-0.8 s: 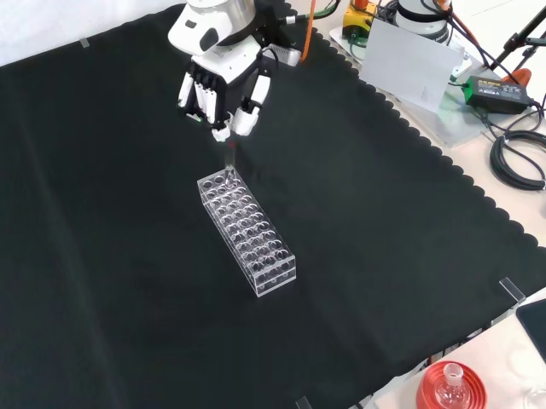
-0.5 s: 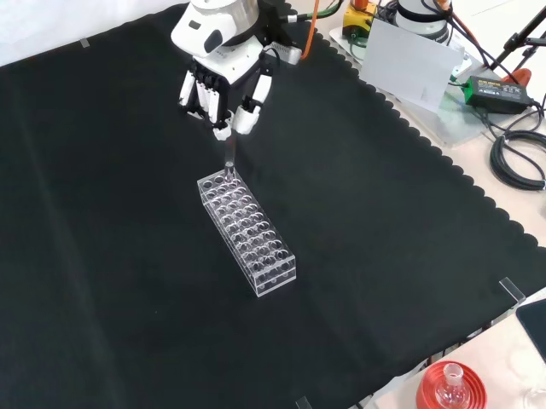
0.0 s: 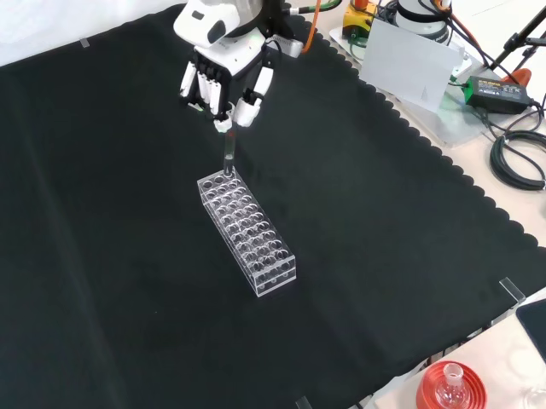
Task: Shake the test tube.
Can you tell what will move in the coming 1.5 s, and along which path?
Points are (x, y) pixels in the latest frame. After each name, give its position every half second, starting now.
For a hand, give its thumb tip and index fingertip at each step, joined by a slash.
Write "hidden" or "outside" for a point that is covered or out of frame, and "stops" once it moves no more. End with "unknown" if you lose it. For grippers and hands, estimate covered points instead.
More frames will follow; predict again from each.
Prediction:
clear glass test tube: (230, 140) (218, 106) (209, 83) (234, 124)
five-fingered robot hand: (240, 120)/(224, 127) (230, 84)/(214, 87) (223, 63)/(205, 66) (247, 97)/(229, 102)

